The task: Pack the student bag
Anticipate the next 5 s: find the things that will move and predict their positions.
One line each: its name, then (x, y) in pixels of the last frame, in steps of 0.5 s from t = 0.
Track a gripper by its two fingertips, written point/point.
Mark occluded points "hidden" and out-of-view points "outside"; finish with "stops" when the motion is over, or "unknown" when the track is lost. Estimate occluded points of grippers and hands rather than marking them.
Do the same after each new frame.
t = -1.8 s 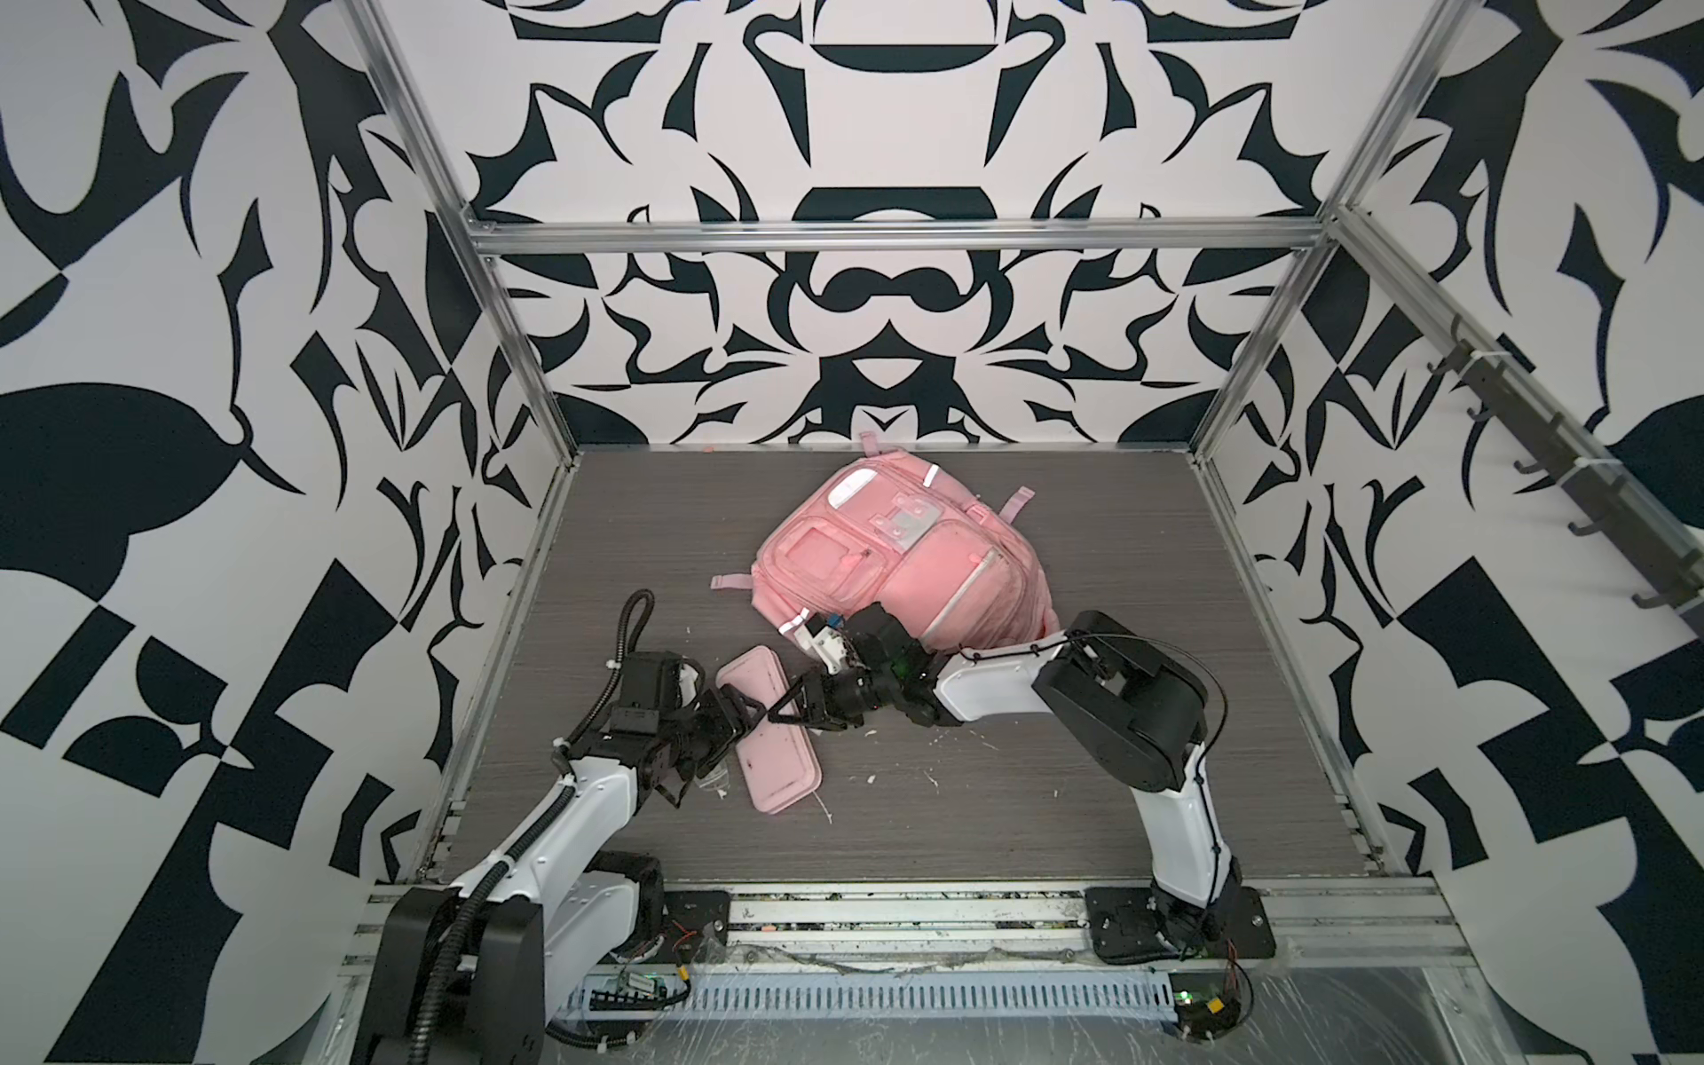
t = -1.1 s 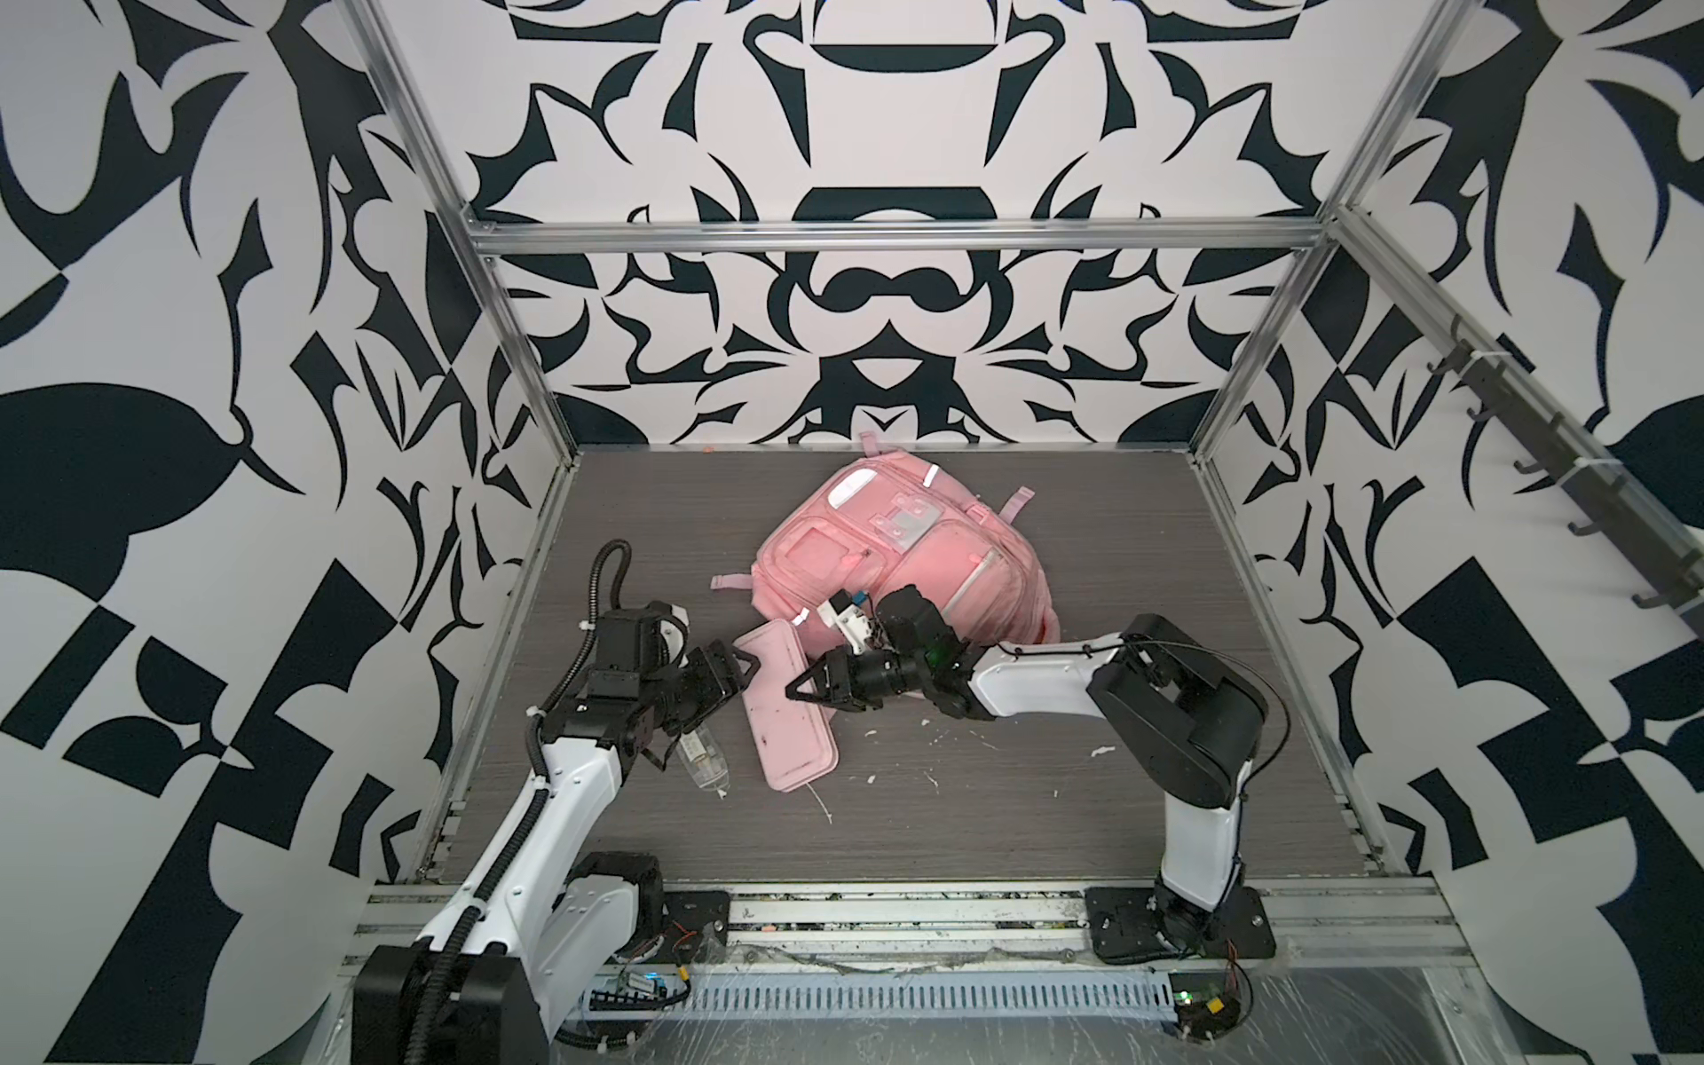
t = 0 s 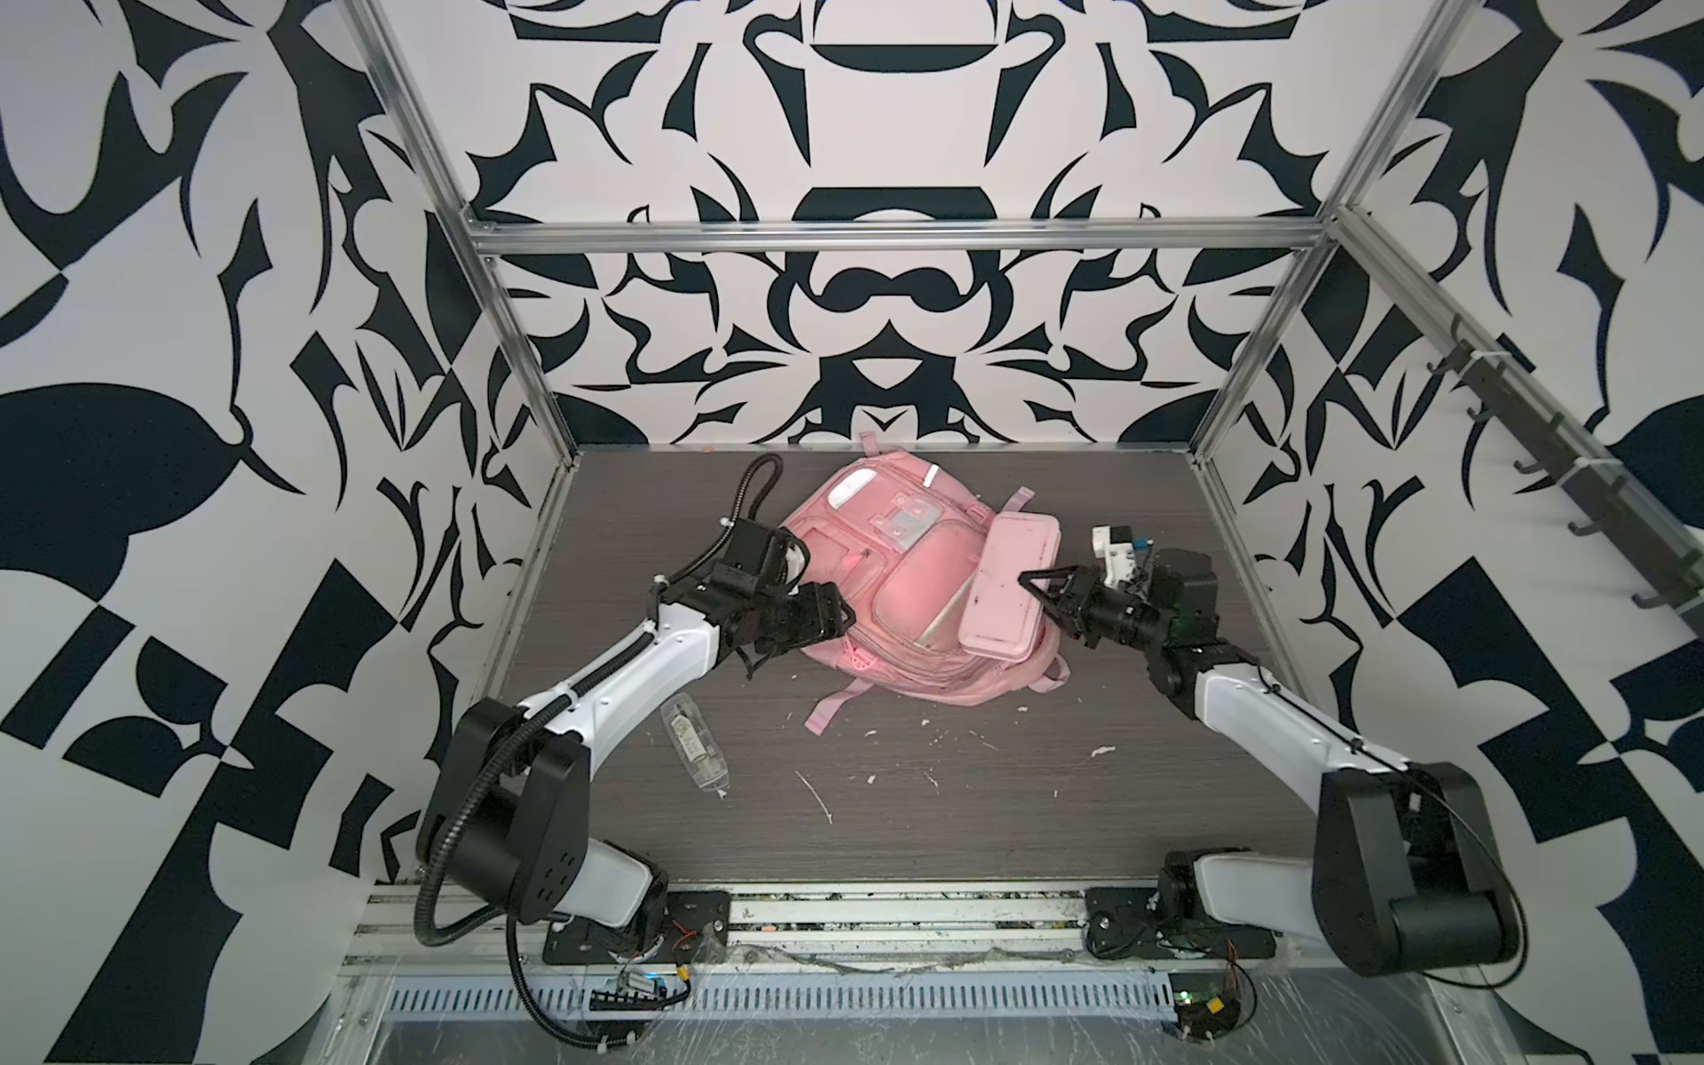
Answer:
pink pencil case: (1009, 588) (1069, 586) (1091, 589) (1092, 595) (1090, 599) (1079, 602) (1029, 604) (998, 604) hidden hidden hidden
robot's left gripper: (813, 631)/(854, 618) (889, 606)/(935, 610) (927, 612)/(968, 633) (933, 624)/(965, 652) (949, 634)/(954, 638) (928, 579)/(930, 580) (925, 575)/(928, 575) (929, 576)/(931, 576) (934, 577)/(937, 577) (927, 567)/(930, 568) (926, 565)/(928, 565)
robot's right gripper: (1021, 578)/(1026, 588) (1090, 577)/(1092, 589) (1106, 582)/(1108, 595) (1107, 587)/(1108, 600) (1105, 592)/(1107, 605) (1105, 595)/(1106, 608) (1049, 606)/(1054, 618) (976, 575)/(982, 586) (907, 559)/(913, 570) (886, 553)/(899, 573) (895, 557)/(915, 575)

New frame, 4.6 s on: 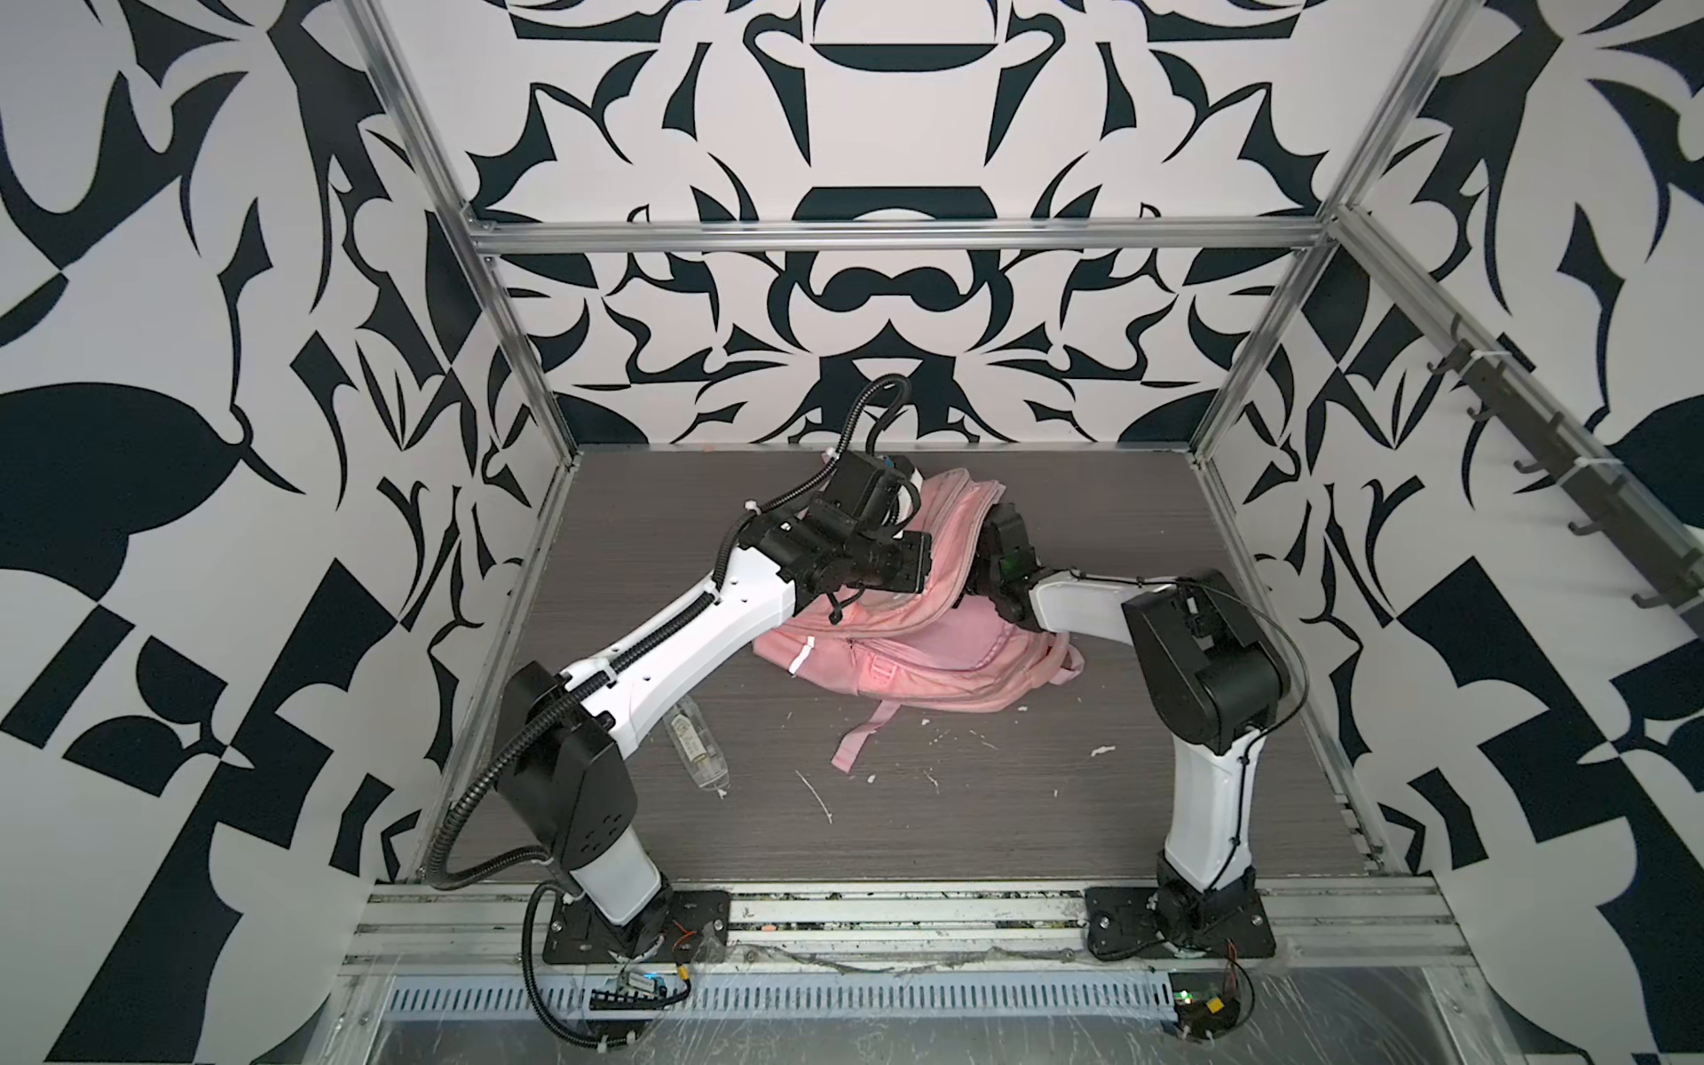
robot's left gripper: (927, 566)/(929, 566) (926, 565)/(928, 566) (926, 569)/(928, 569) (942, 583)/(945, 583) (985, 609)/(990, 609) (897, 602)/(930, 603) (820, 643)/(848, 631) (811, 648)/(833, 629) stops
robot's right gripper: (886, 553)/(901, 573) (895, 559)/(913, 576) (890, 567)/(906, 582) (959, 620)/(982, 629) (1014, 648)/(1040, 655) (990, 667)/(1016, 672) (913, 671)/(939, 669) (867, 671)/(891, 667) (861, 667)/(881, 664) stops

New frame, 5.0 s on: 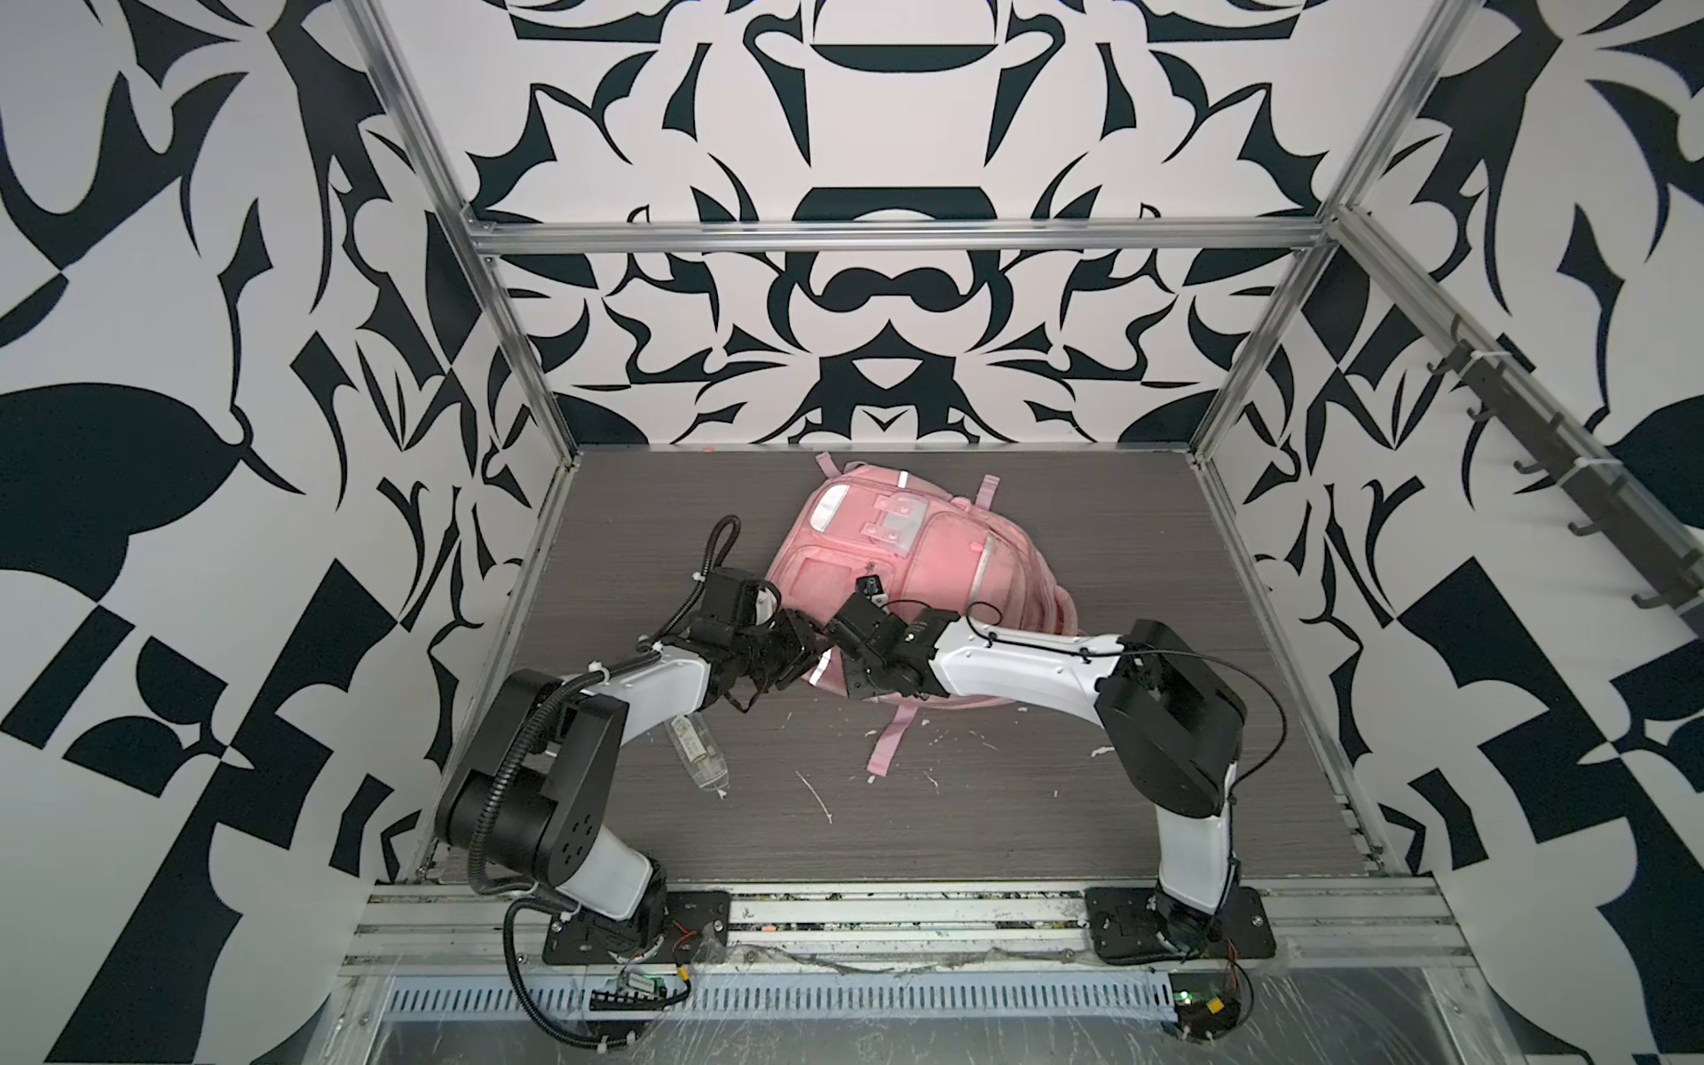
robot's right gripper: (868, 667)/(877, 665) (866, 675)/(873, 673) (859, 681)/(879, 677) (865, 667)/(881, 665) (863, 670)/(880, 667) (859, 676)/(871, 675) (864, 673)/(869, 672) (872, 680)/(874, 679) (879, 694)/(882, 694) (962, 706)/(964, 706) (967, 710)/(969, 710)

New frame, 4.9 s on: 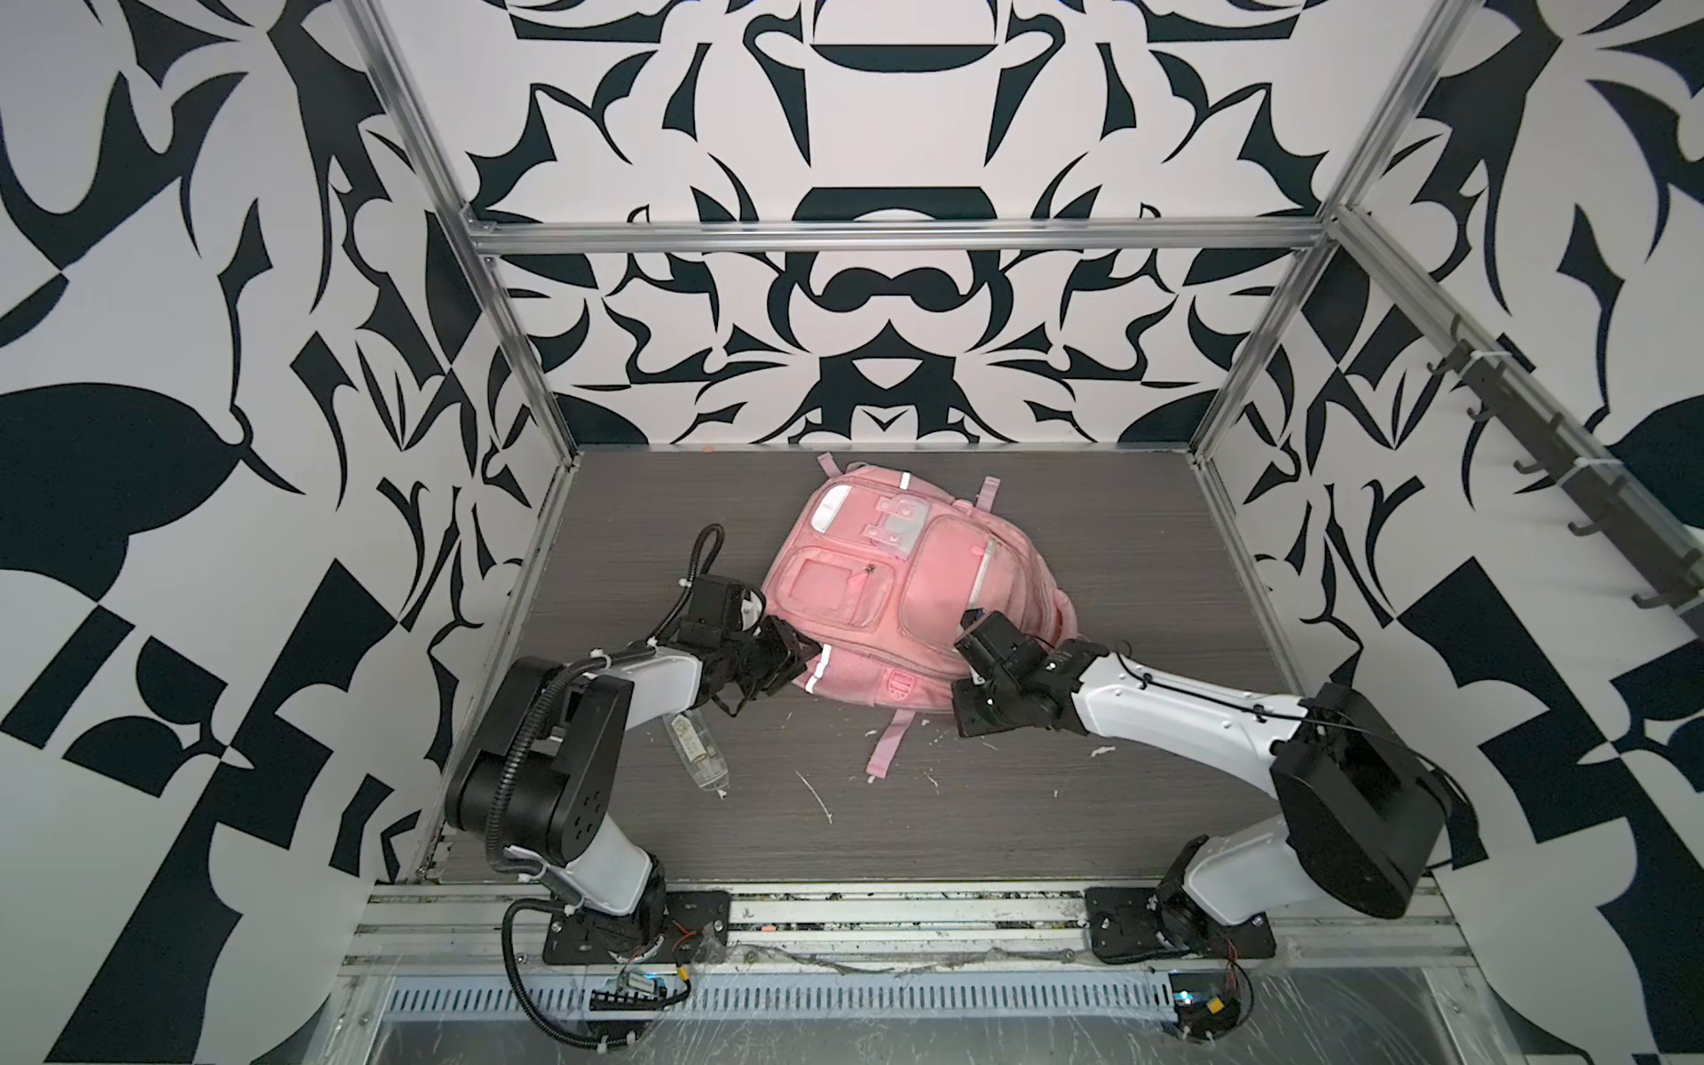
pink backpack: (916, 588) (908, 587) (904, 589) (901, 591) (900, 591) (891, 591) stops
robot's left gripper: (803, 664)/(817, 648) (785, 615)/(799, 597) (777, 616)/(796, 595) (813, 649)/(836, 631) (831, 642)/(839, 637) (816, 631)/(819, 628) (795, 624)/(800, 620) (785, 610)/(792, 602) (788, 586)/(798, 574) (784, 583)/(805, 561) (788, 658)/(814, 636)
robot's right gripper: (968, 710)/(970, 710) (919, 705)/(921, 704) (864, 701)/(866, 701) (856, 700)/(857, 700) (858, 702)/(860, 702) (886, 704)/(888, 704) (938, 694)/(940, 694) (932, 700)/(934, 700) (893, 711)/(894, 710) (846, 705)/(848, 704) (846, 706)/(848, 705)

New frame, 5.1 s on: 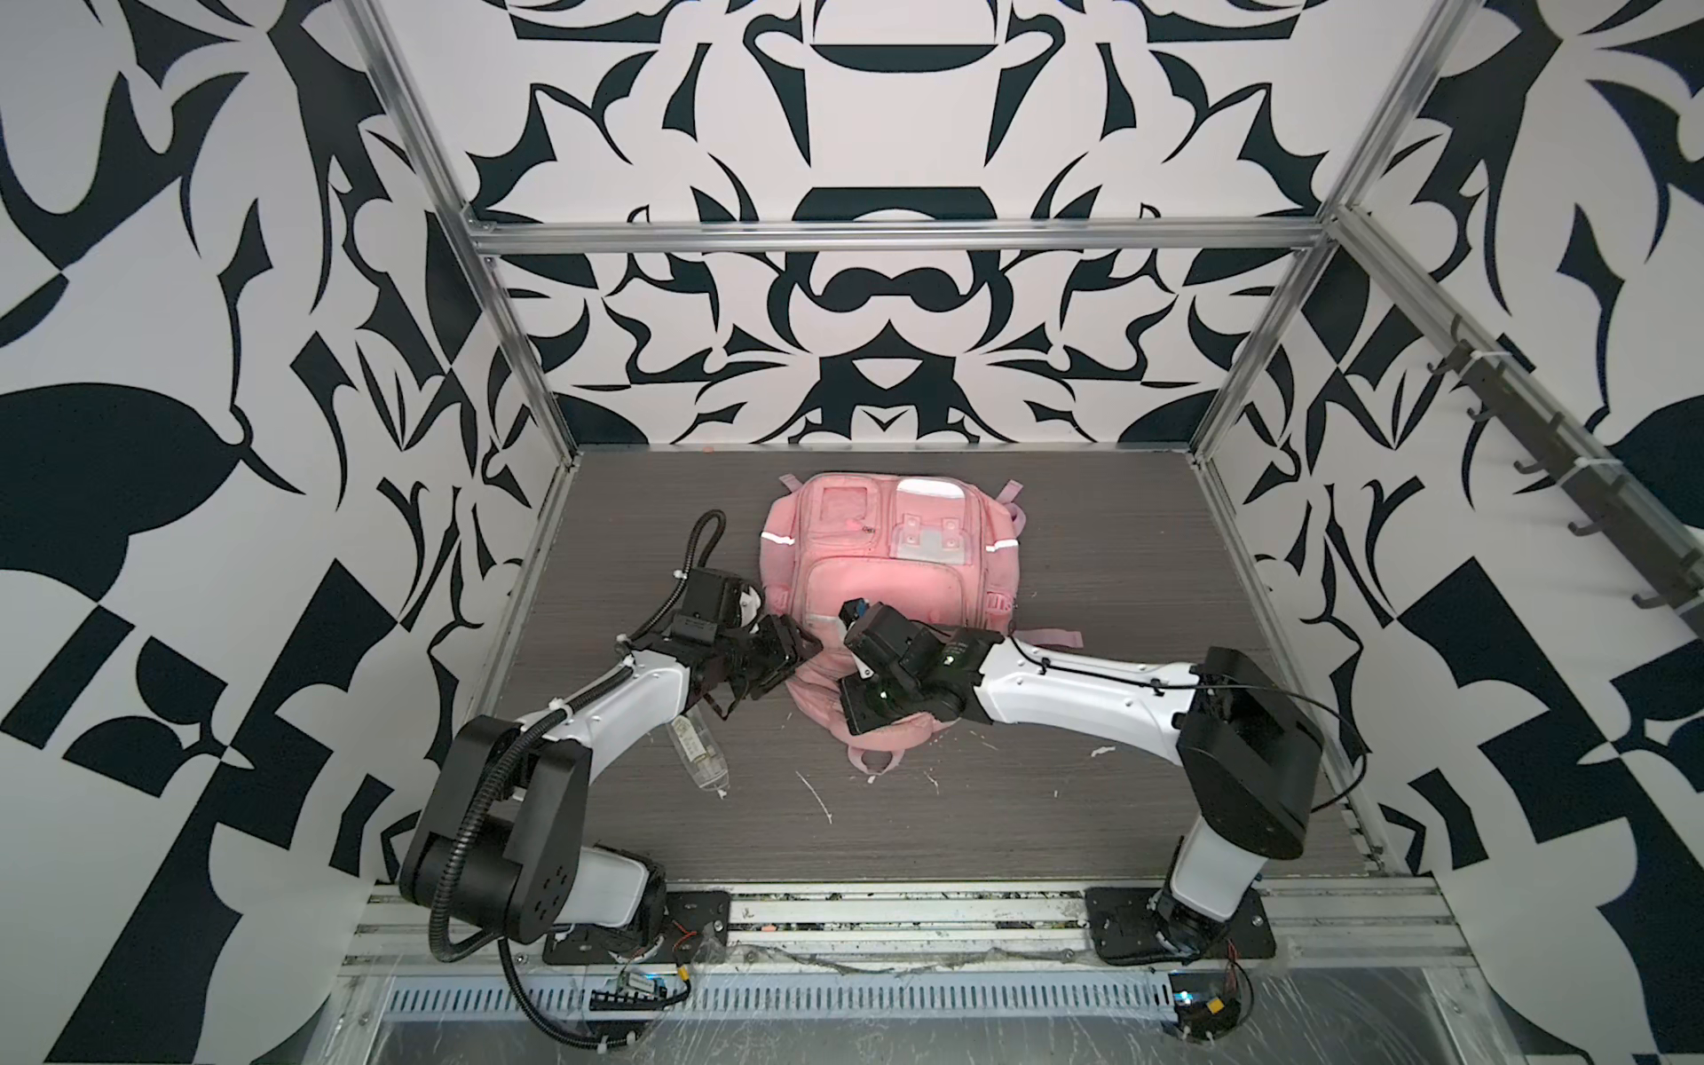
robot's left gripper: (794, 668)/(820, 646) (818, 670)/(829, 662) (805, 655)/(811, 650) (786, 642)/(794, 634) (787, 604)/(797, 595) (774, 607)/(791, 590) (797, 647)/(818, 629) (815, 660)/(835, 642) (825, 648)/(828, 645) (799, 637)/(802, 635) (793, 634)/(795, 631)
robot's right gripper: (846, 706)/(848, 705) (850, 705)/(851, 705) (886, 696)/(888, 696) (923, 692)/(925, 691) (895, 694)/(897, 694) (876, 693)/(878, 692) (875, 692)/(876, 692) (875, 692)/(876, 692) (877, 690)/(878, 690) (895, 698)/(896, 698) (958, 668)/(959, 667)

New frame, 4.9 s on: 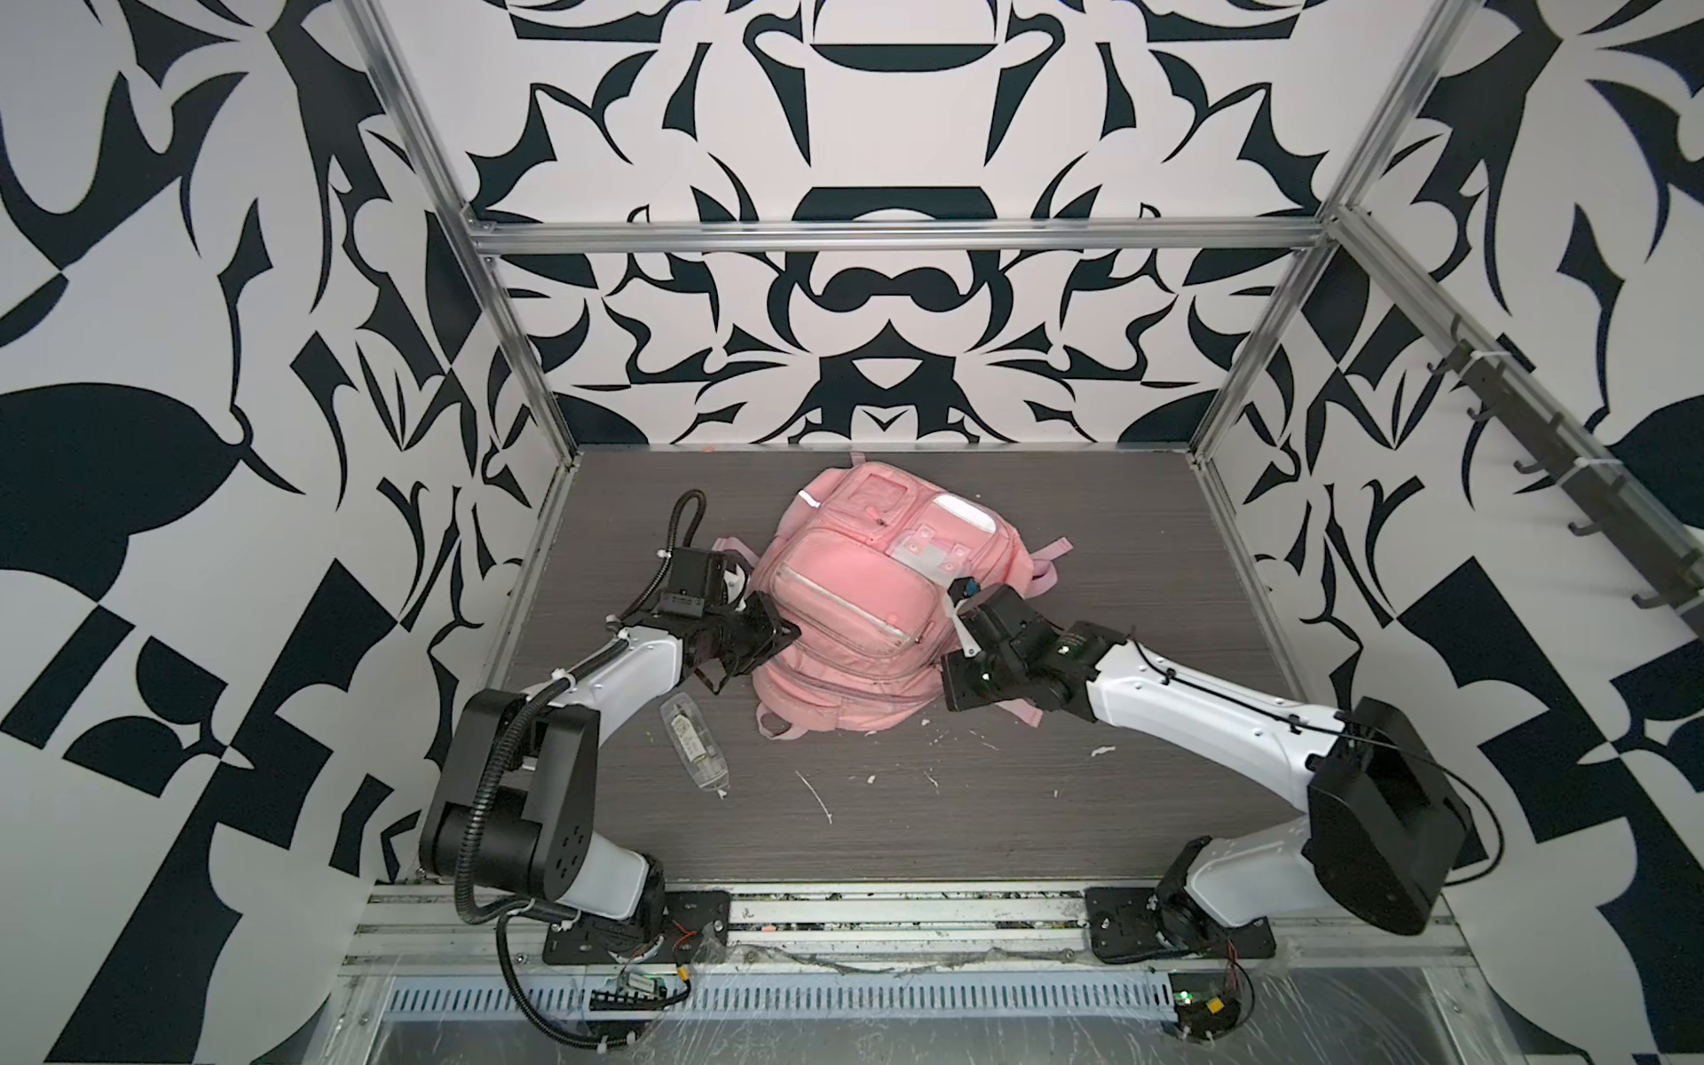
robot's right gripper: (948, 678)/(950, 678) (978, 642)/(980, 642) (994, 621)/(995, 621) (994, 622)/(995, 622) (1011, 612)/(1030, 615) (967, 620)/(994, 625) (919, 639)/(951, 641) (902, 629)/(934, 630) (888, 638)/(920, 635) (880, 675)/(911, 666) (894, 684)/(928, 670)

